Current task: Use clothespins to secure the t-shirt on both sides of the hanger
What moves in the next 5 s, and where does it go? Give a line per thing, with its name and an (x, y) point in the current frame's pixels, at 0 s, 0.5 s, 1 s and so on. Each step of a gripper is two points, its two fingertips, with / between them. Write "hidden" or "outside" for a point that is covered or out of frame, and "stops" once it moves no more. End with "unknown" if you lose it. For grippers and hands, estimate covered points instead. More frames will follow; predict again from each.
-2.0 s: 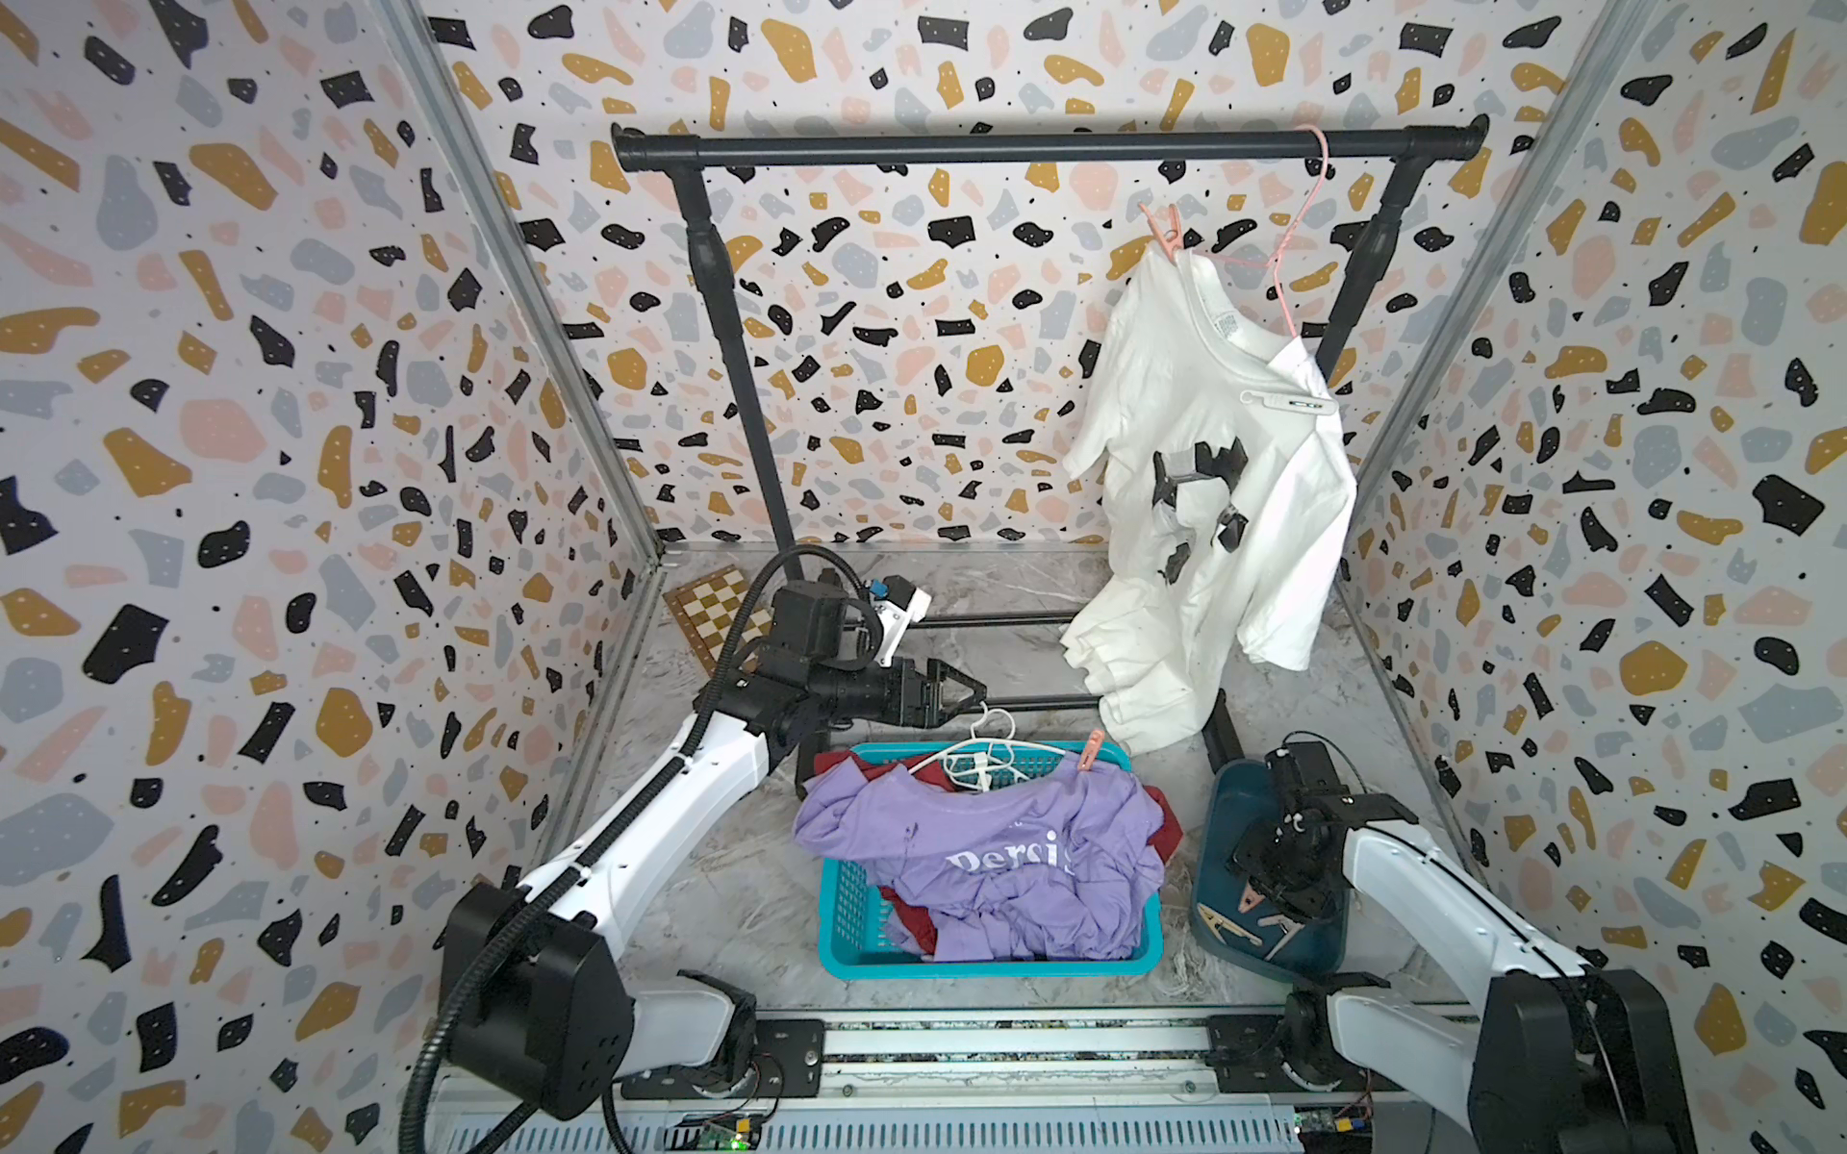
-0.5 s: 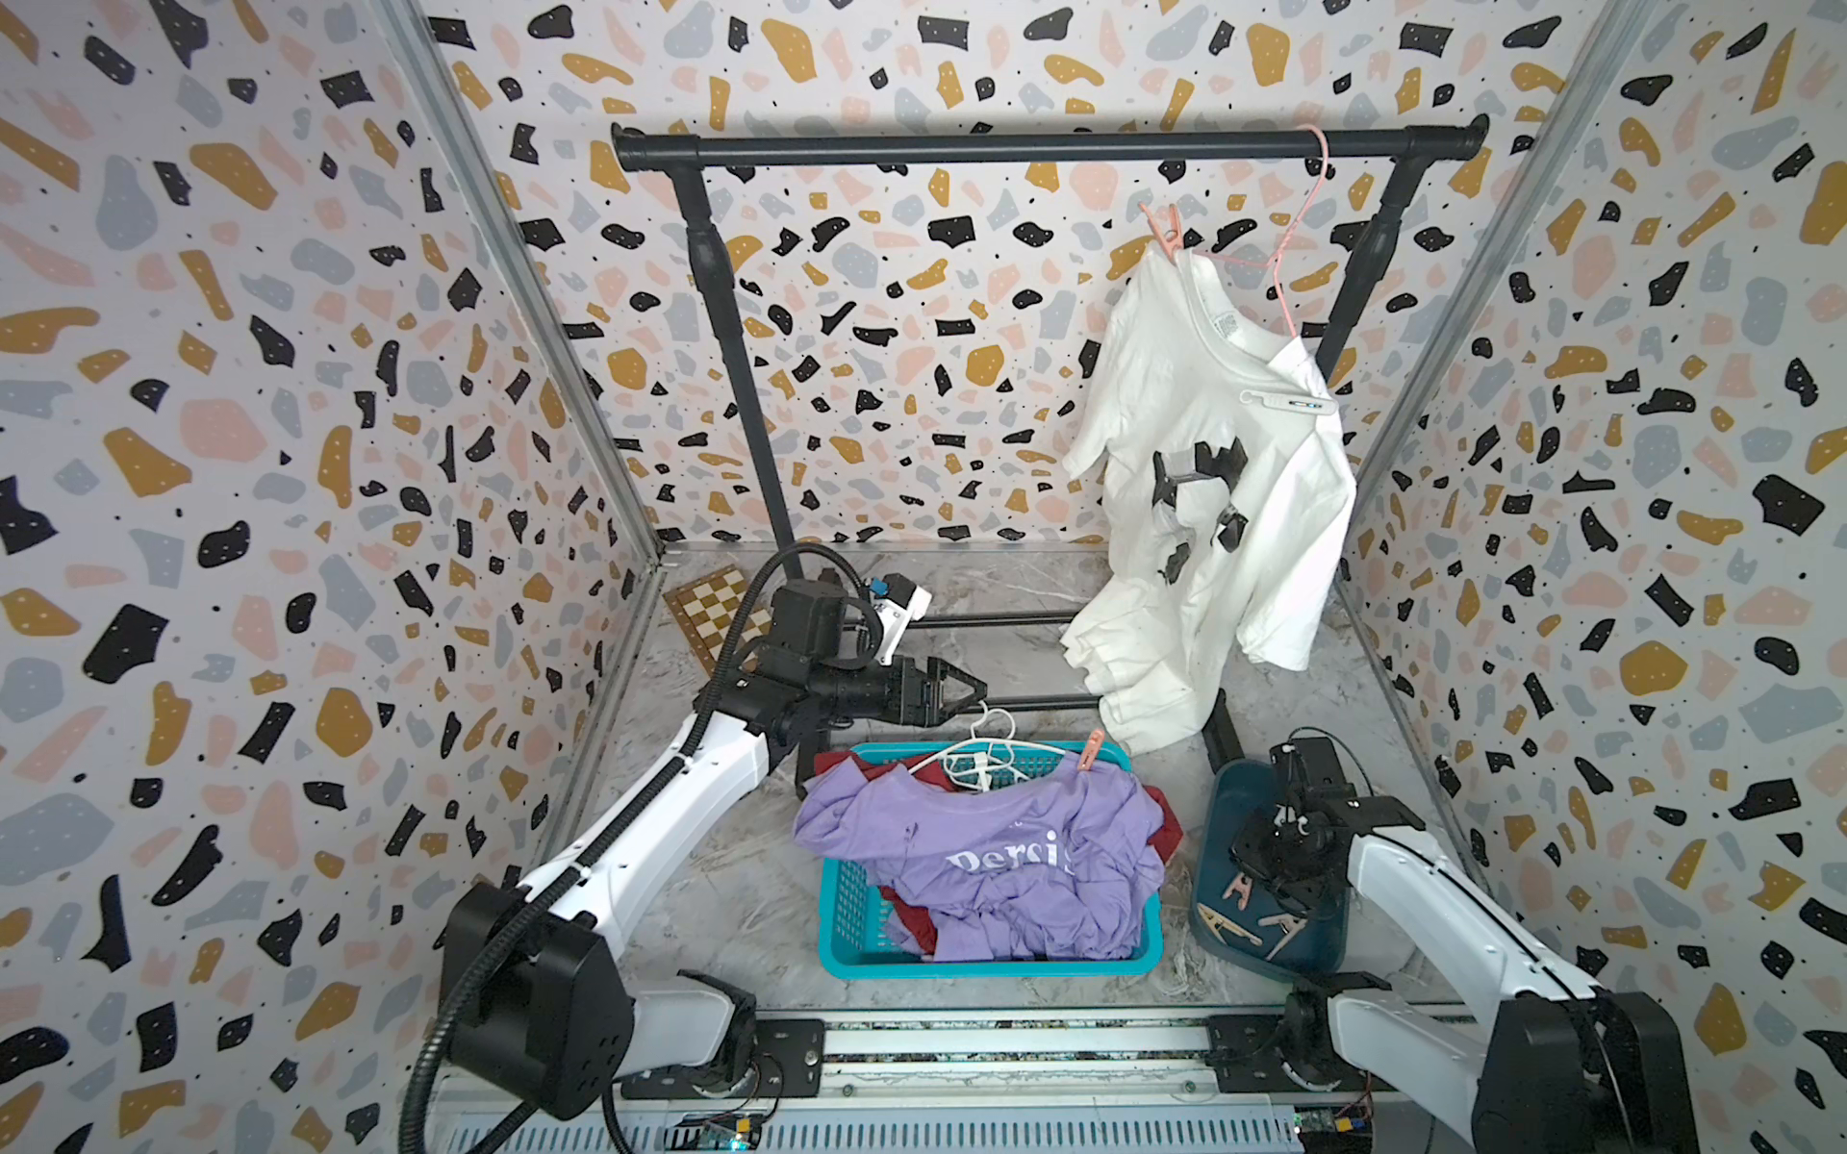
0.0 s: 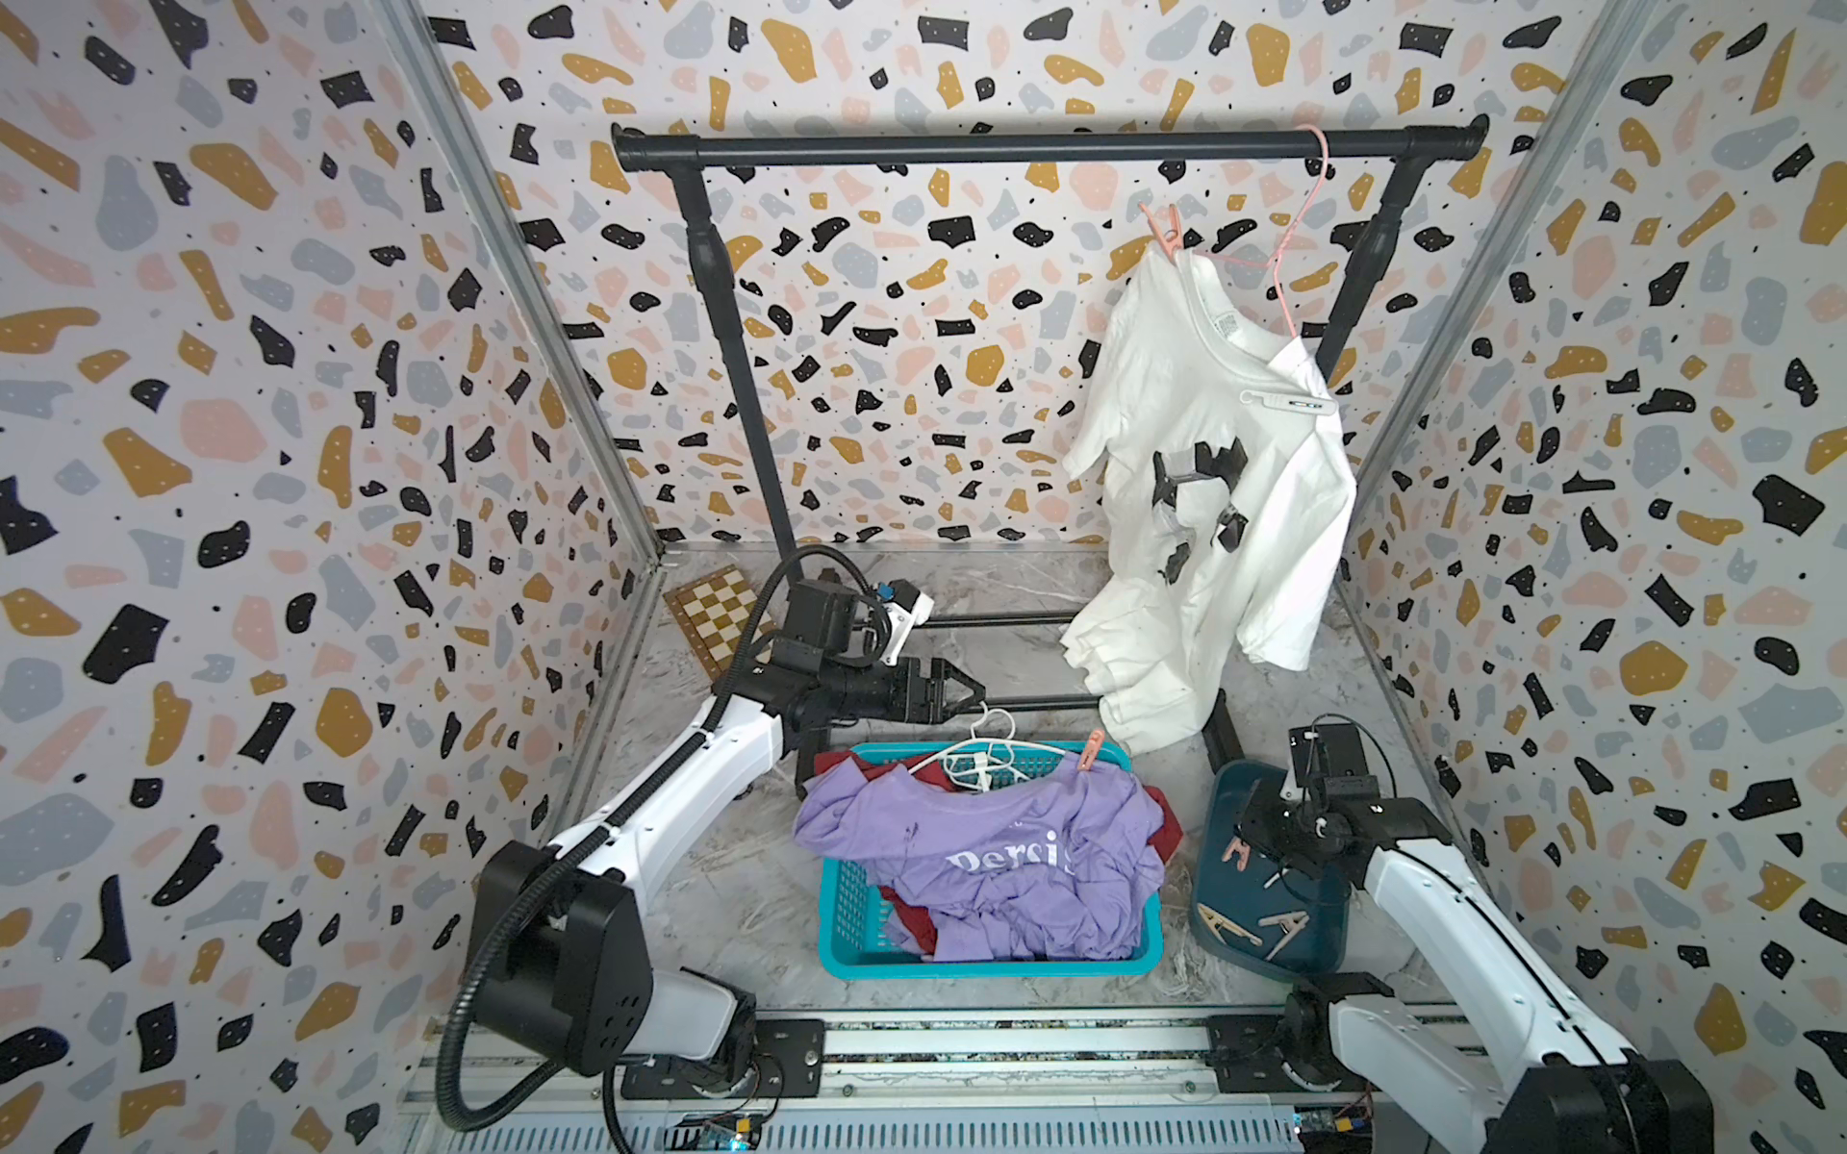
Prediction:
white plastic hanger: (987, 759) (987, 756) (987, 759) (987, 759) (990, 753) (993, 747) (981, 722) (977, 701) (981, 684) stops
pink clothespin: (1238, 851) (1244, 811) (1241, 773) (1221, 756) (1214, 736) (1206, 715) (1118, 702) (1048, 699) (996, 707) (974, 716) (963, 722)
pink clothespin: (1091, 747) (1091, 747) (1091, 747) (1091, 747) (1098, 746) (1105, 744) (1092, 709) (1081, 680) (1074, 658) (1077, 647) (1082, 643)
robot's left gripper: (938, 691)/(981, 694) (932, 684)/(968, 683) (955, 703)/(981, 702) (978, 707)/(990, 706) (989, 707)/(997, 707) (997, 686)/(998, 687) (981, 658)/(983, 658) (977, 620)/(979, 620) (986, 602)/(989, 602) stops
robot's right gripper: (1242, 825)/(1250, 831) (1249, 782)/(1258, 787) (1249, 747)/(1258, 751) (1223, 725)/(1232, 727) (1224, 715)/(1233, 717) (1206, 685)/(1215, 685) (1127, 673)/(1136, 671) (1056, 663)/(1065, 661) (1007, 672)/(1017, 671) (983, 692)/(992, 693) (985, 694)/(994, 697)

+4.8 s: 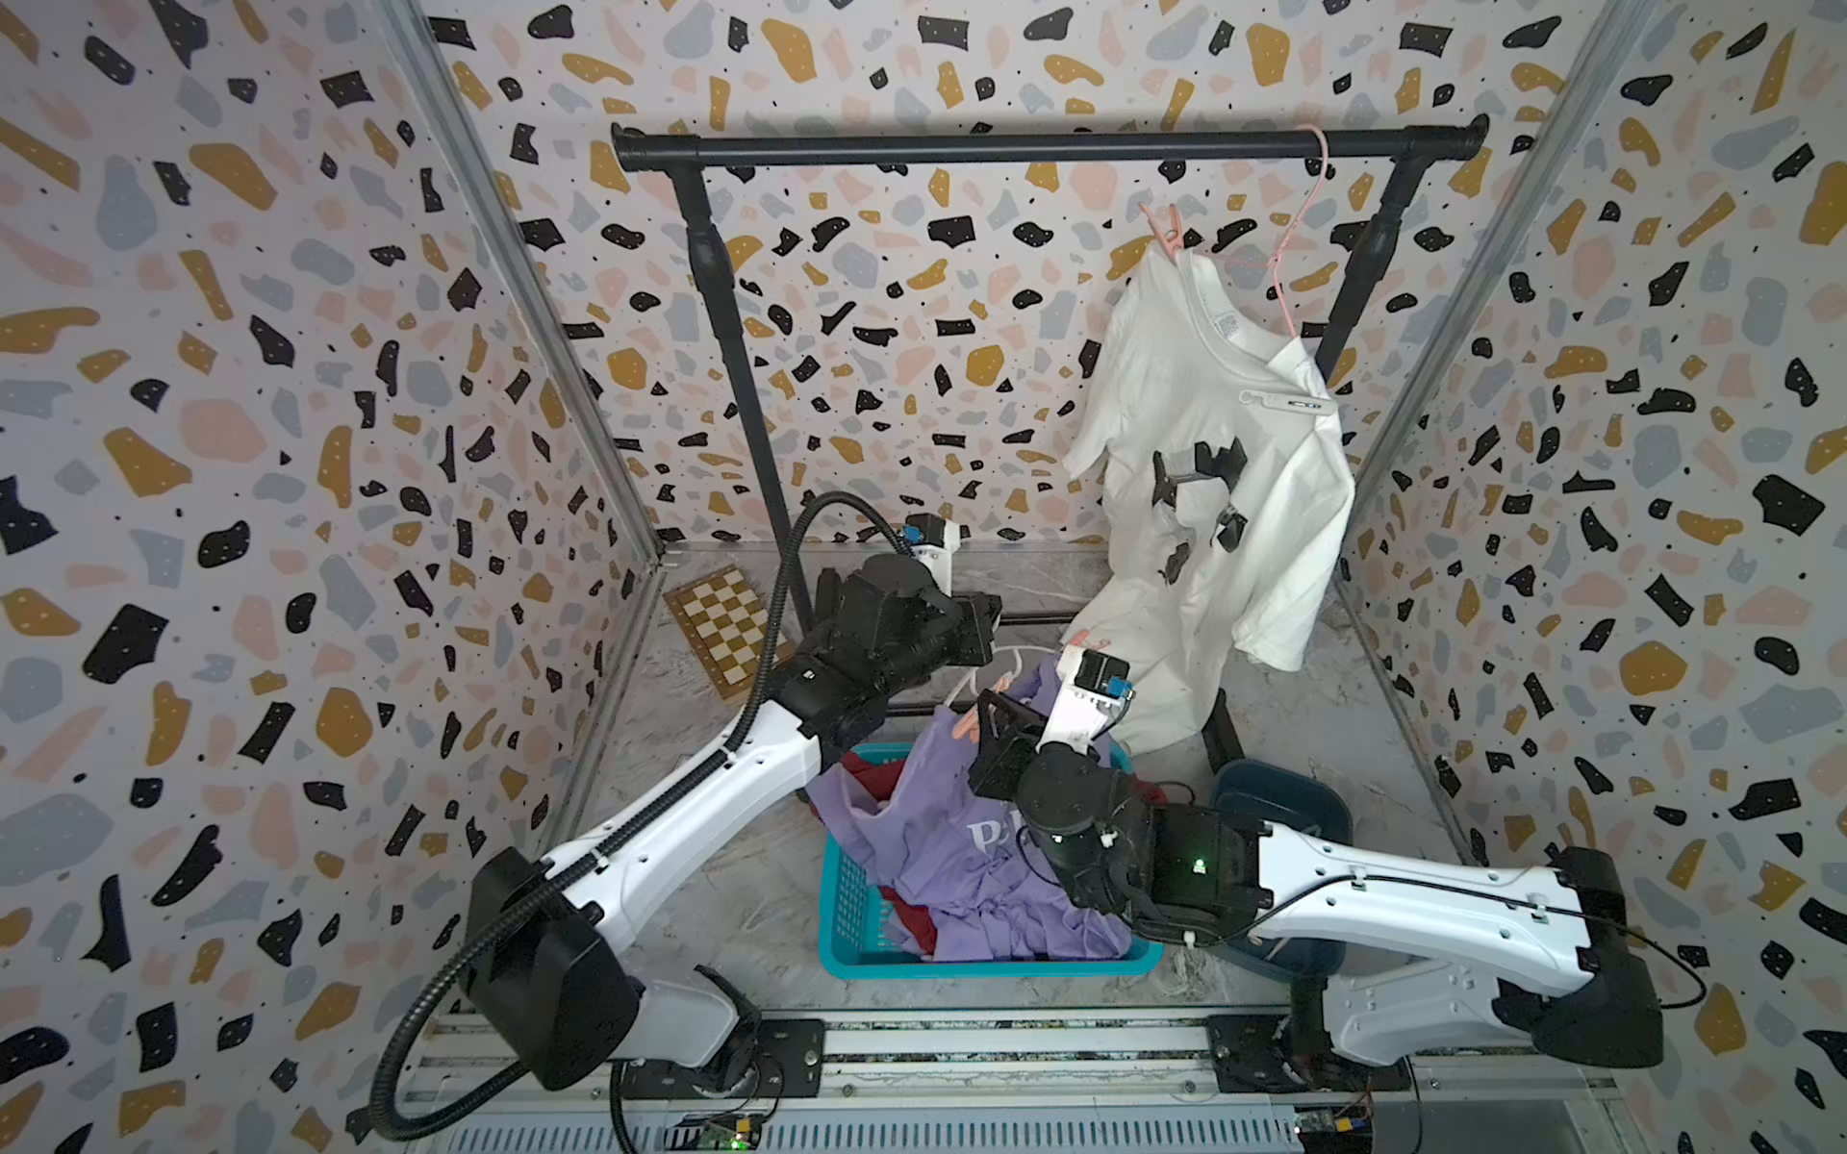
pink clothespin: (967, 721) (958, 724) (951, 724) (939, 728) (926, 735) (923, 736) (929, 735) (943, 730) (925, 717) (915, 707) (897, 704)
robot's right gripper: (986, 694)/(995, 696) (980, 695)/(989, 698) (971, 691)/(980, 695) (966, 704)/(975, 708) (951, 708)/(960, 713) (948, 710)/(964, 719) (940, 700)/(994, 728) (979, 712)/(1053, 735) (1059, 699)/(1134, 698) (1139, 689)/(1212, 669) (1131, 707)/(1183, 675)

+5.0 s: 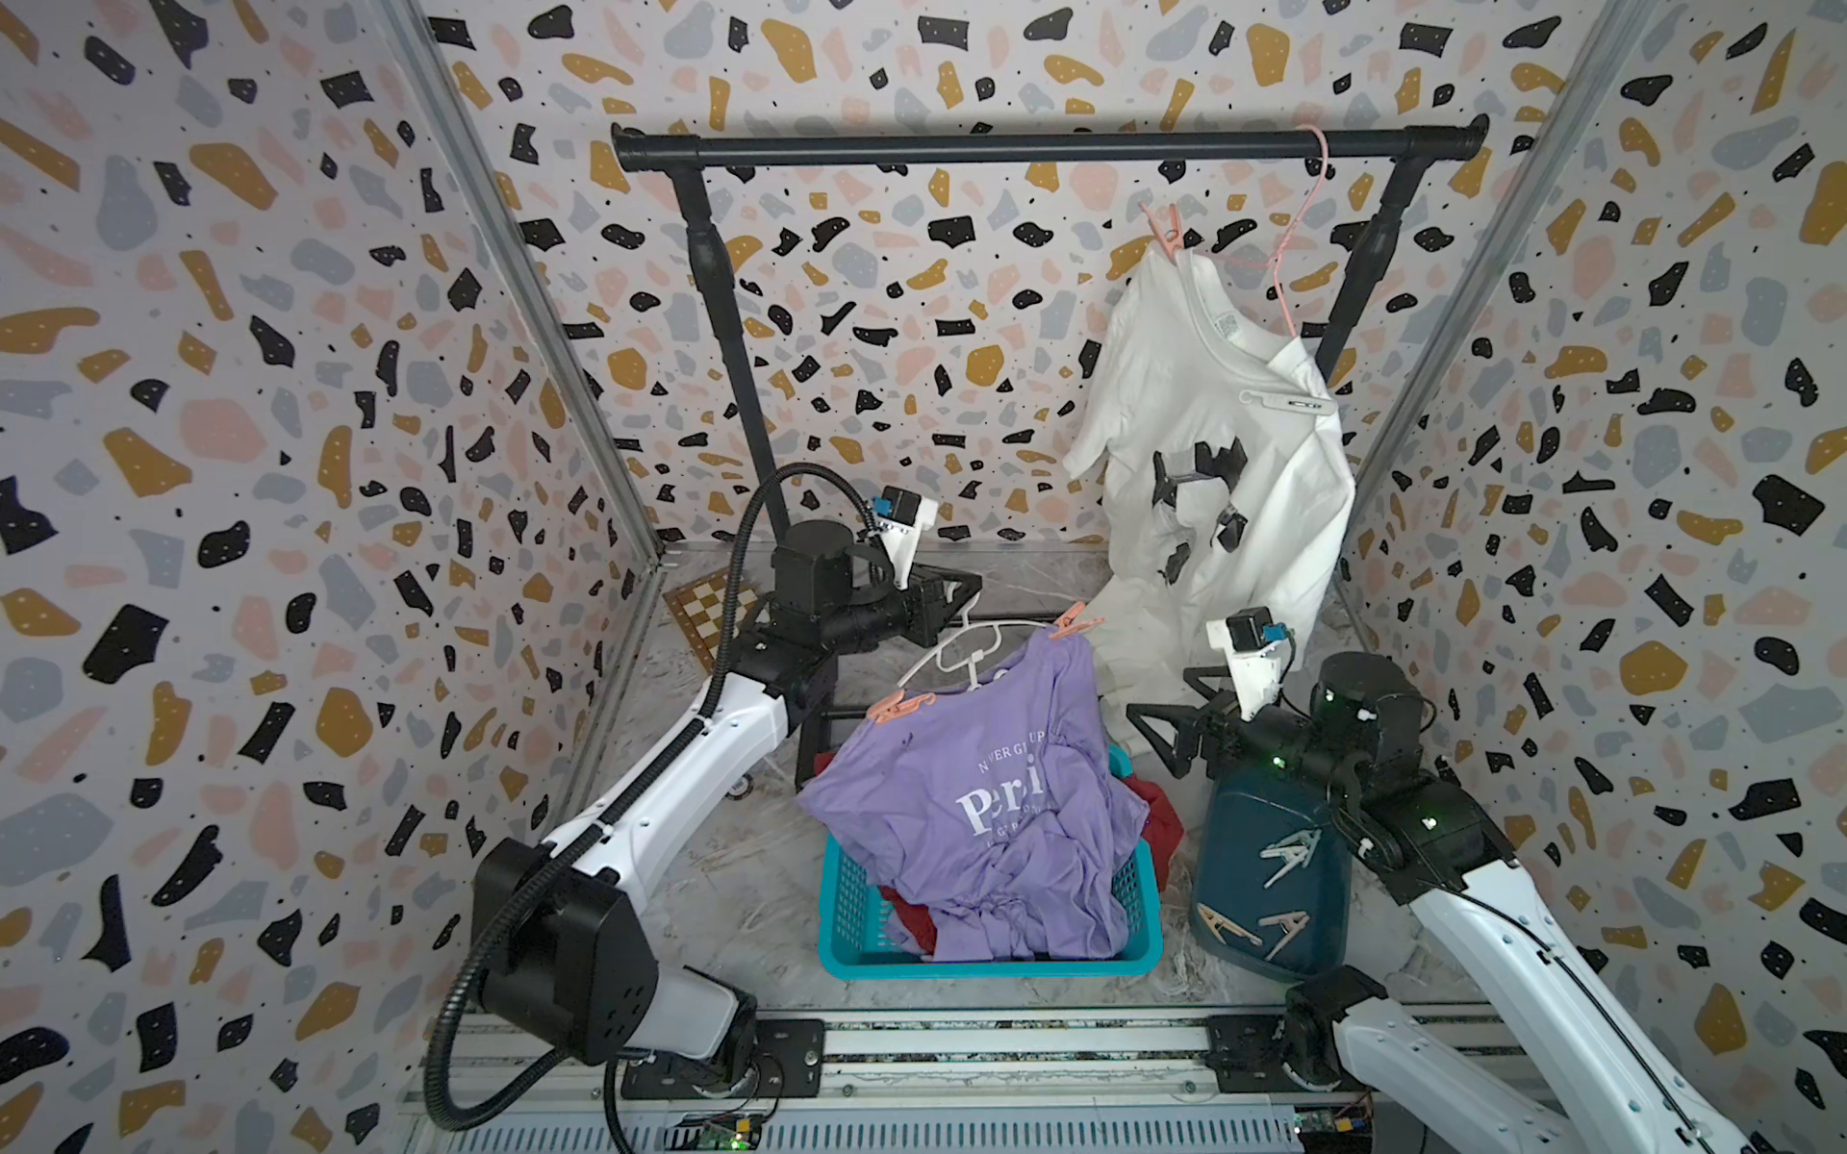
purple t-shirt: (984, 802) (984, 796) (984, 793) (984, 790) (984, 788) (984, 788) (984, 788) (983, 788) (993, 774) (1002, 746) (1032, 687)
white plastic hanger: (975, 649) (978, 640) (981, 633) (985, 625) (987, 617) (987, 617) (987, 617) (982, 606) (989, 580) (997, 530) (1032, 430)
pink clothespin: (897, 704) (889, 692) (883, 682) (878, 670) (880, 660) (880, 658) (880, 654) (874, 638) (884, 611) (890, 563) (922, 453)
pink clothespin: (1071, 617) (1091, 615) (1103, 616) (1115, 617) (1123, 615) (1126, 615) (1125, 621) (1118, 621) (1121, 596) (1127, 552) (1160, 472)
robot's left gripper: (976, 580)/(978, 580) (983, 569)/(984, 570) (995, 571)/(996, 572) (991, 557)/(992, 558) (996, 550)/(996, 551) (997, 549)/(997, 550) (1000, 551)/(1000, 552) (995, 550)/(995, 551) (973, 524)/(996, 551) (916, 503)/(963, 528) (878, 560)/(934, 577)
robot's right gripper: (1131, 707)/(1183, 675) (1128, 705)/(1173, 676) (1125, 676)/(1166, 648) (1111, 668)/(1138, 633) (1097, 664)/(1115, 631) (1090, 661)/(1099, 636) (1080, 657)/(1083, 648) (1074, 661)/(1075, 657) (1077, 648)/(1079, 644) (1085, 590)/(1088, 587) (1116, 501)/(1120, 498)

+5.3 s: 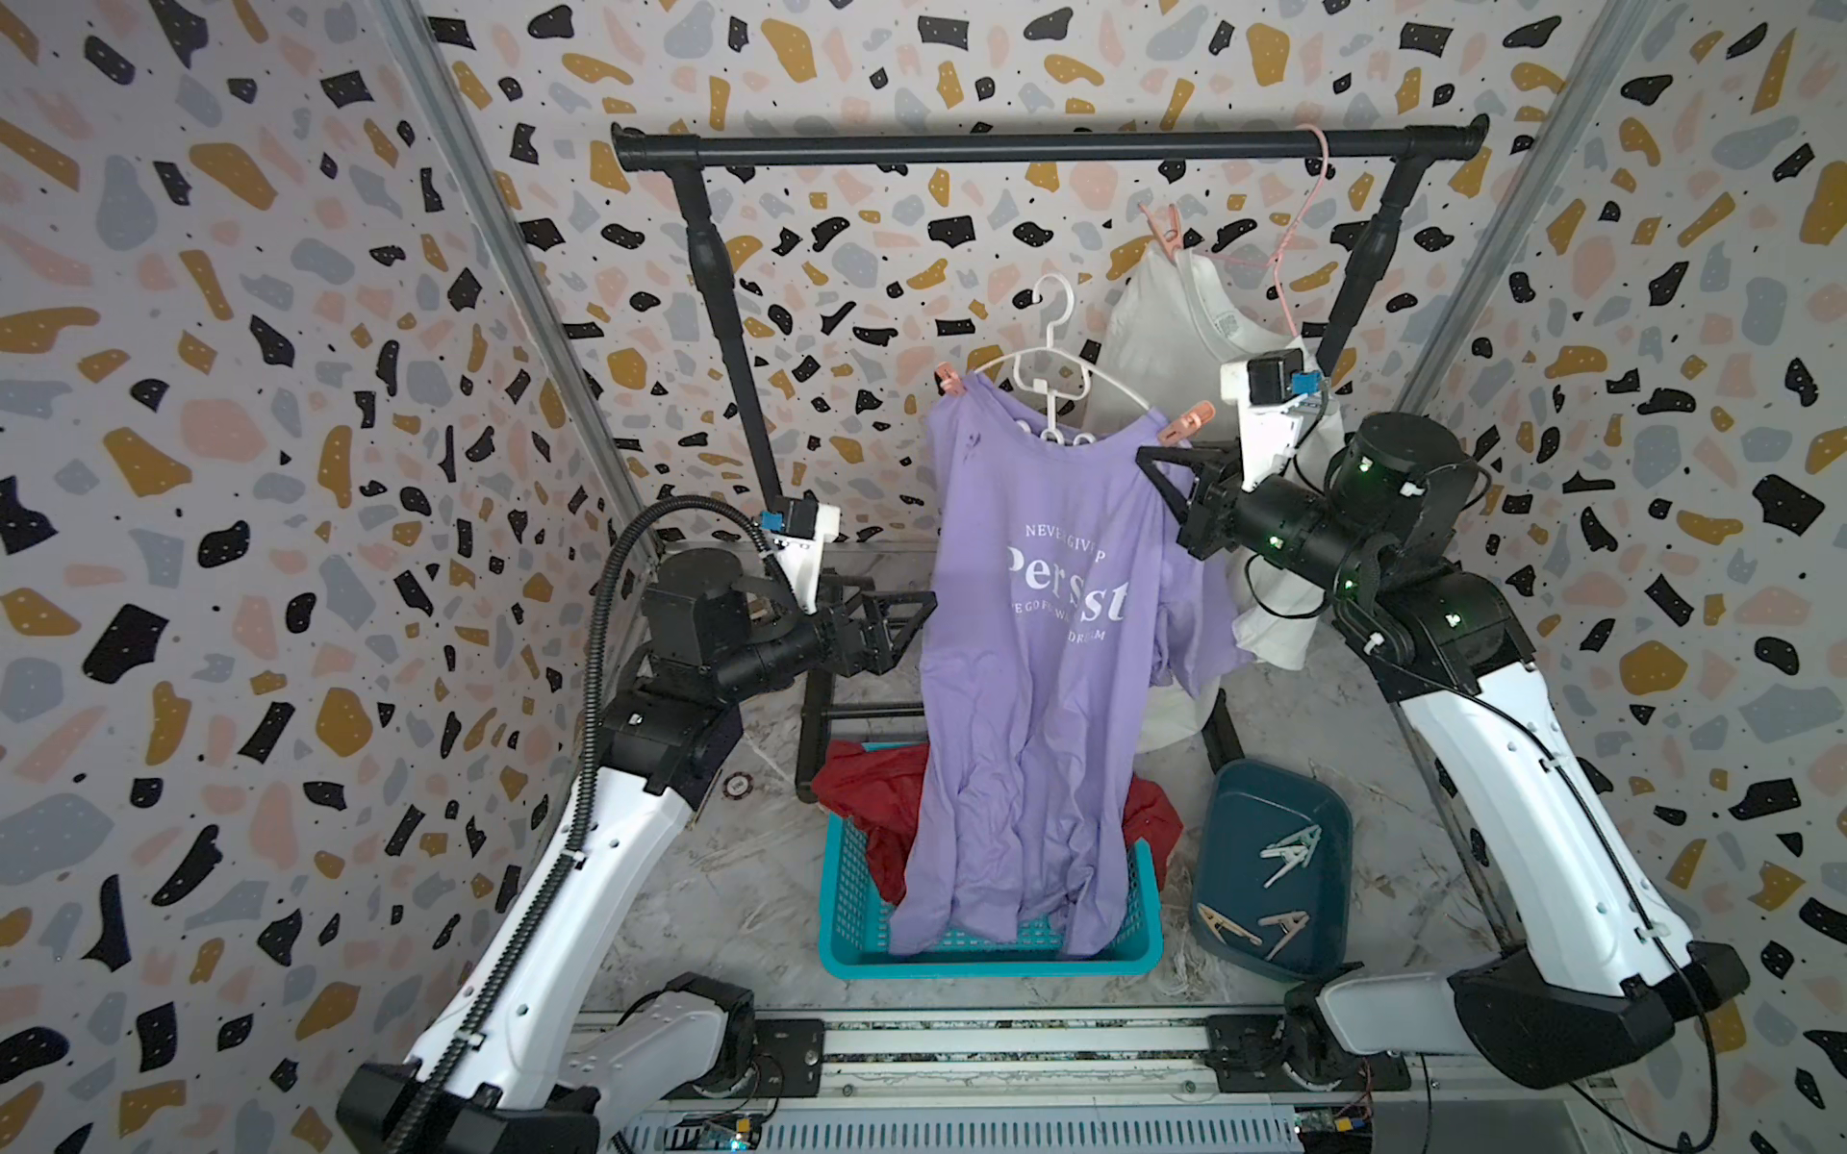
purple t-shirt: (1056, 652) (1078, 607) (1097, 566) (1096, 551) (1089, 552) (1094, 557) (1097, 557) (1084, 517) (1063, 452) (1097, 466) (1110, 473)
white plastic hanger: (1059, 369) (1118, 284) (1166, 211) (1150, 219) (1141, 237) stops
pink clothespin: (950, 381) (1004, 296) (1048, 222) (1034, 223) (1027, 226) (1034, 228) (1031, 226) (1022, 208) (1008, 181) (1036, 196) (1048, 205)
pink clothespin: (1186, 424) (1250, 352) (1300, 288) (1270, 287) (1254, 311) (1260, 307) (1259, 308) (1245, 320) (1222, 339) (1209, 335) (1205, 332)
robot's left gripper: (874, 583)/(931, 598) (883, 601)/(935, 613) (889, 602)/(938, 616) (903, 604)/(950, 617) (962, 619)/(1006, 636) (1052, 656)/(1094, 679) (1128, 646)/(1169, 666) (1136, 553)/(1178, 567) (1065, 471)/(1112, 487) (1031, 537)/(1080, 550) (1010, 630)/(1053, 641)
robot's right gripper: (1142, 451)/(1146, 448) (1195, 363)/(1201, 361) (1256, 307)/(1262, 306) (1214, 328)/(1219, 327) (1183, 357)/(1207, 350) (1166, 452)/(1233, 436) (1175, 609)/(1238, 607) (1185, 690)/(1245, 690) (1178, 706)/(1237, 708) (1166, 717)/(1223, 722) (1186, 745)/(1250, 769)

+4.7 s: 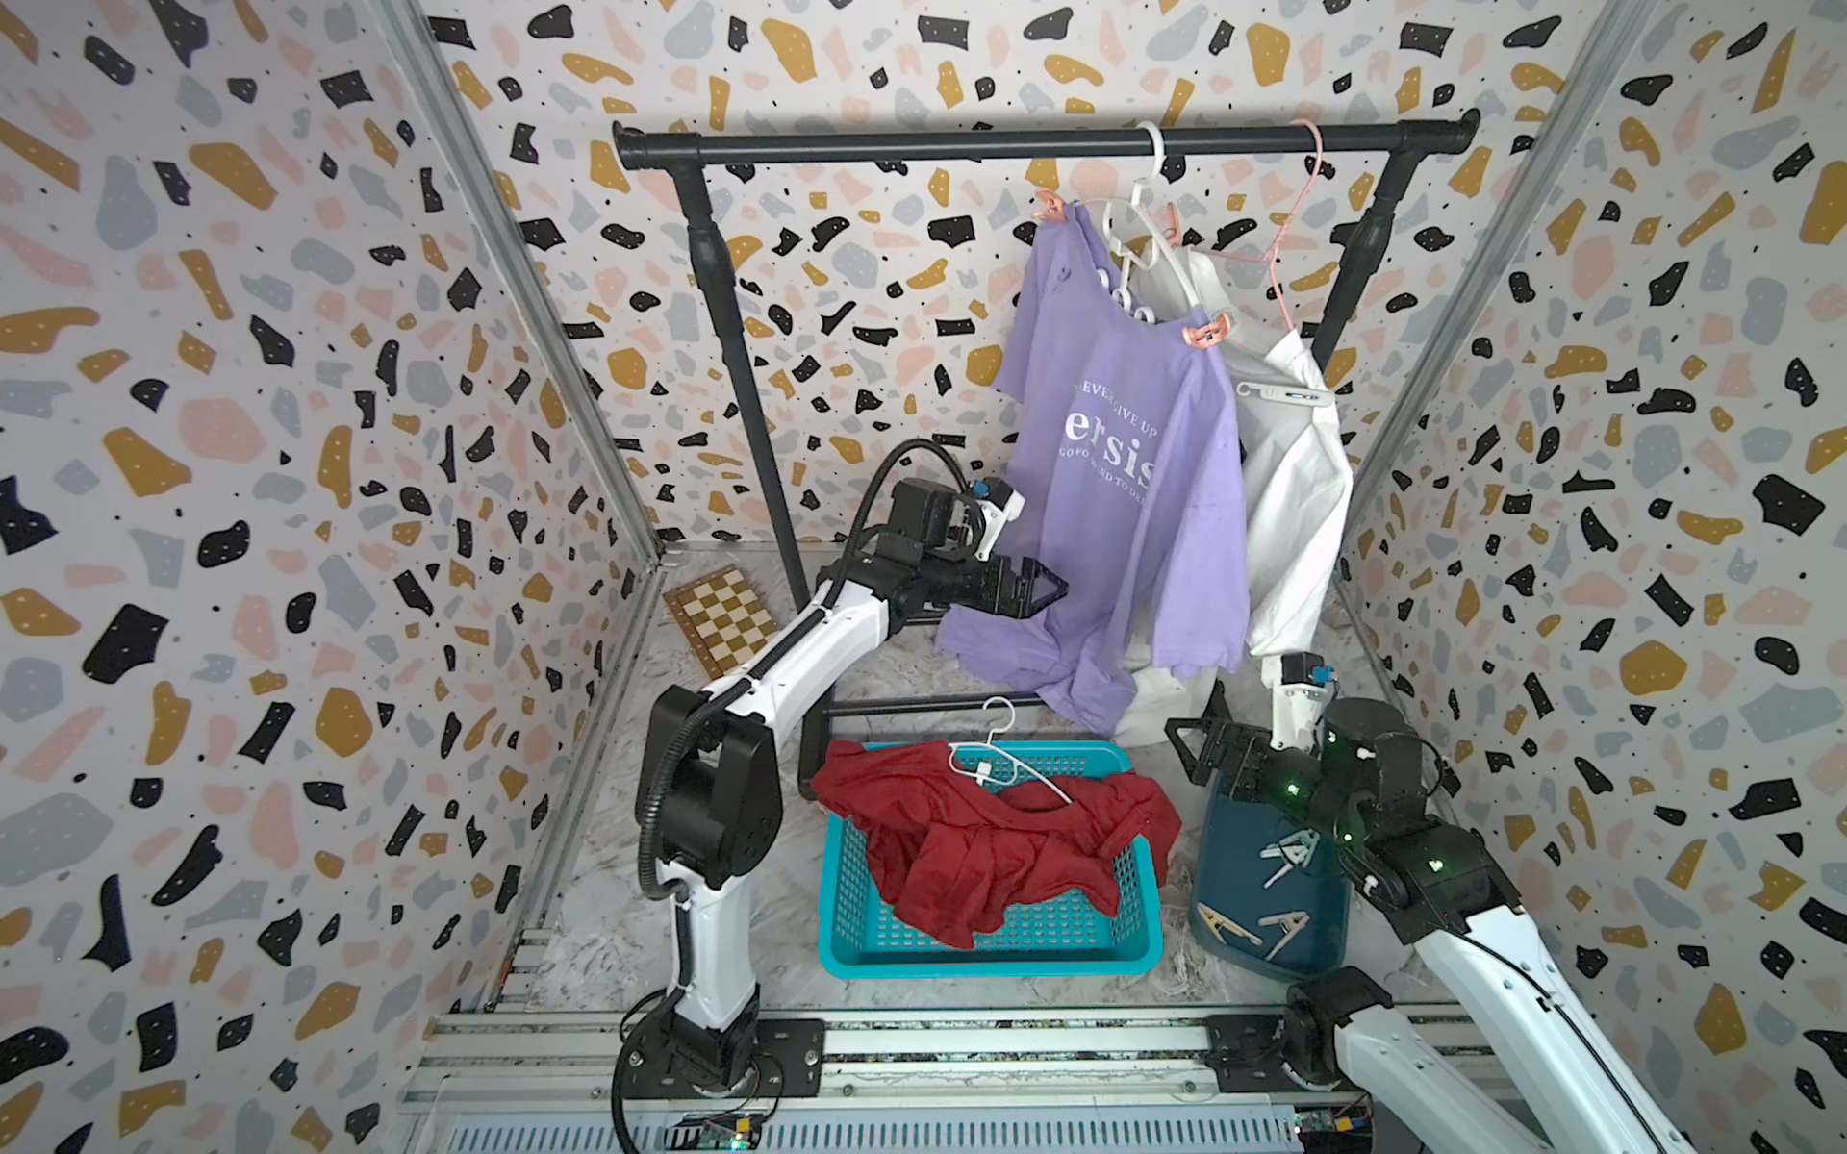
white clothespin: (1284, 863) (1284, 863) (1284, 863) hidden hidden hidden (1262, 836) (1250, 804) (1226, 774) (1153, 752) (1090, 749)
robot's left gripper: (1021, 579)/(1069, 592) (994, 656)/(1038, 670) (1012, 697)/(1055, 721) (1012, 706)/(1054, 733) (1014, 707)/(1056, 735) (1015, 709)/(1056, 736) (1016, 710)/(1057, 737) (1018, 714)/(1059, 739) (1013, 689)/(1051, 711) (994, 676)/(1032, 689) (993, 677)/(1025, 688)
robot's right gripper: (1169, 725)/(1227, 736) (1213, 767)/(1279, 804) (1239, 810)/(1288, 854) (1256, 843)/(1291, 879) (1261, 864)/(1283, 887) (1267, 865)/(1279, 878) (1264, 867)/(1267, 869) (1241, 867)/(1244, 869) (1235, 790)/(1237, 792) (1154, 772)/(1155, 772) (1091, 776)/(1092, 775)

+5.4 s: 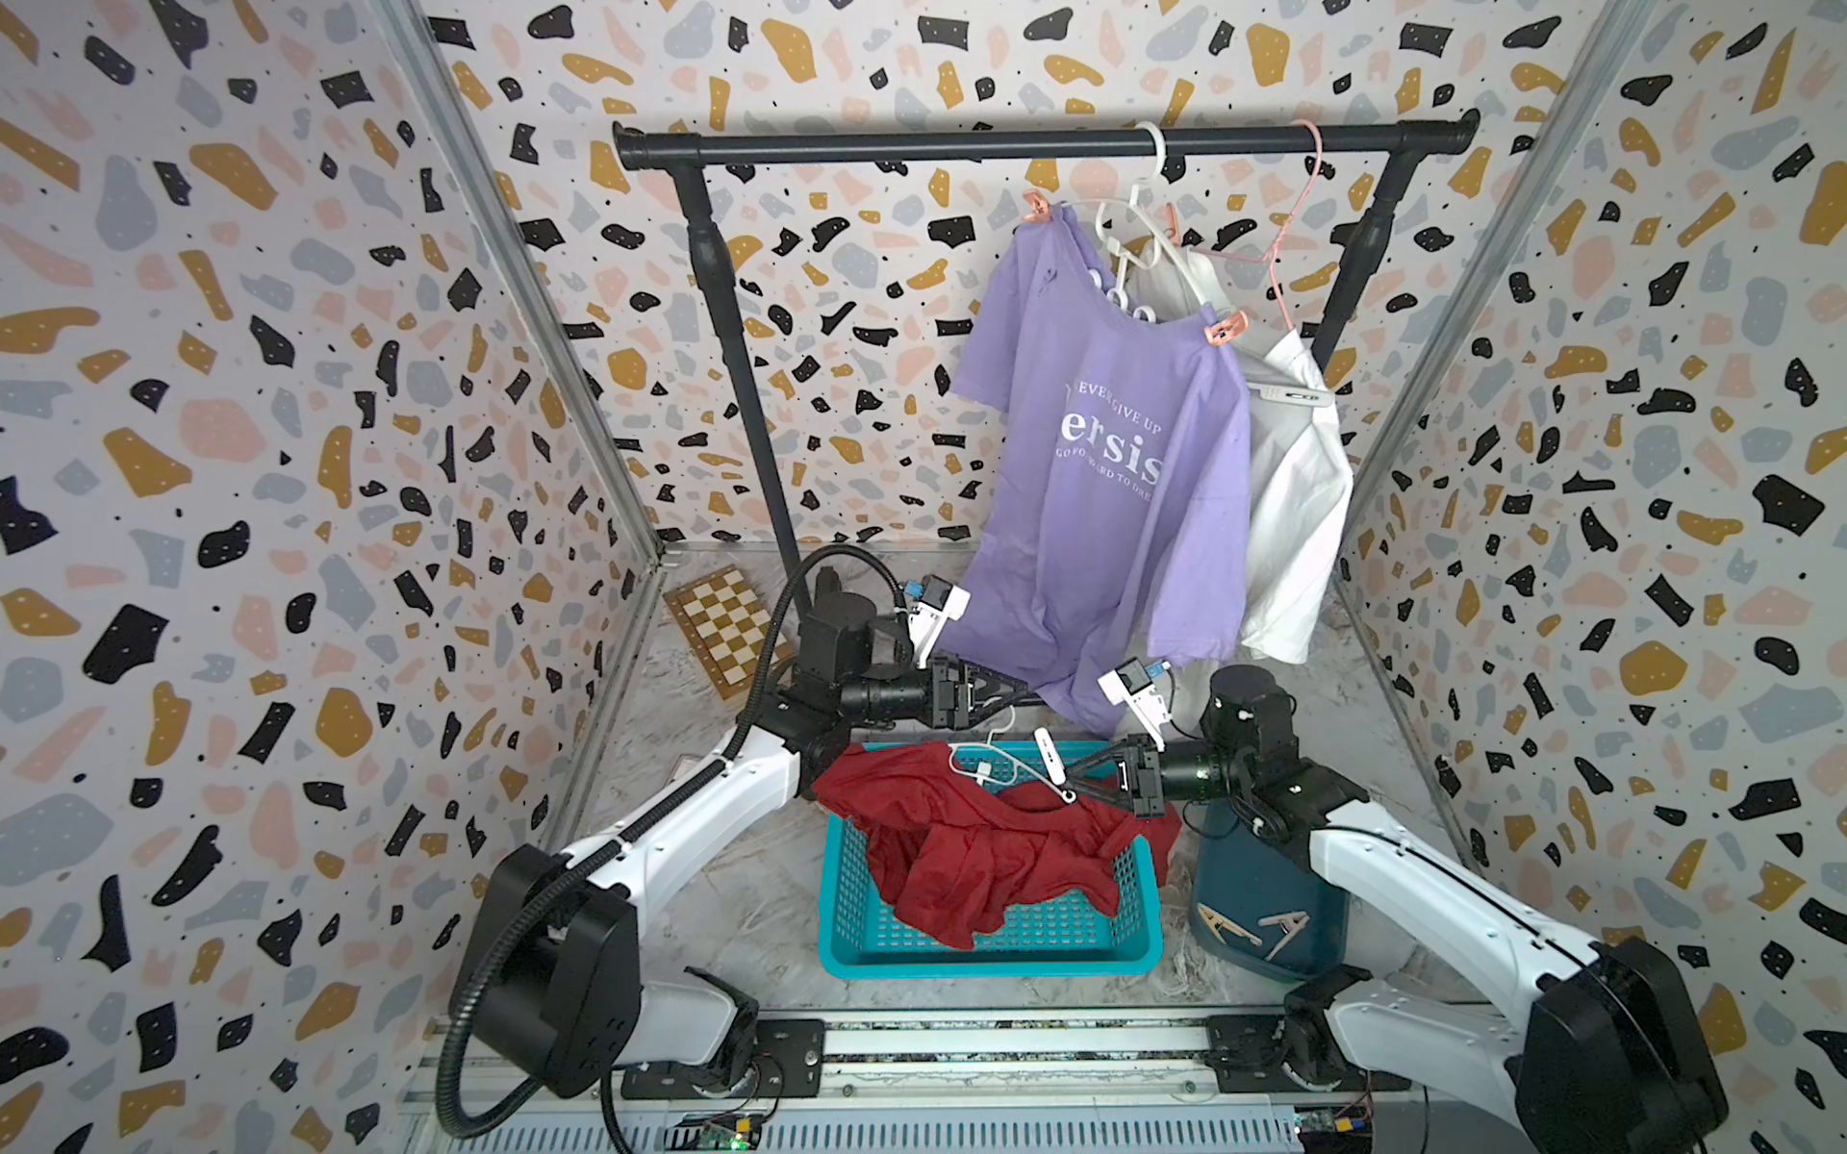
white clothespin: (1050, 756) (1031, 738) (1013, 721) (1011, 712) (1011, 705) (1013, 705) (1013, 706) (1013, 696) (1013, 677) (1013, 657) (1012, 648)
robot's left gripper: (1000, 682)/(1024, 690) (1009, 686)/(1026, 692) (1014, 680)/(1025, 684) (1016, 681)/(1023, 683) (1017, 674)/(1023, 675) (1018, 671)/(1022, 672) (1018, 671)/(1021, 672) (1007, 650)/(1012, 649) (1007, 630)/(1012, 626) stops
robot's right gripper: (1058, 779)/(1059, 779) (1033, 764)/(1033, 763) (1020, 737)/(1020, 736) (1017, 731)/(1018, 730) (1017, 721)/(1017, 721) (1015, 714)/(1018, 712) (1019, 706)/(1025, 703) (1048, 679)/(1068, 674) (1057, 659)/(1066, 666) (1031, 661)/(1037, 670) (1027, 658)/(1031, 665)

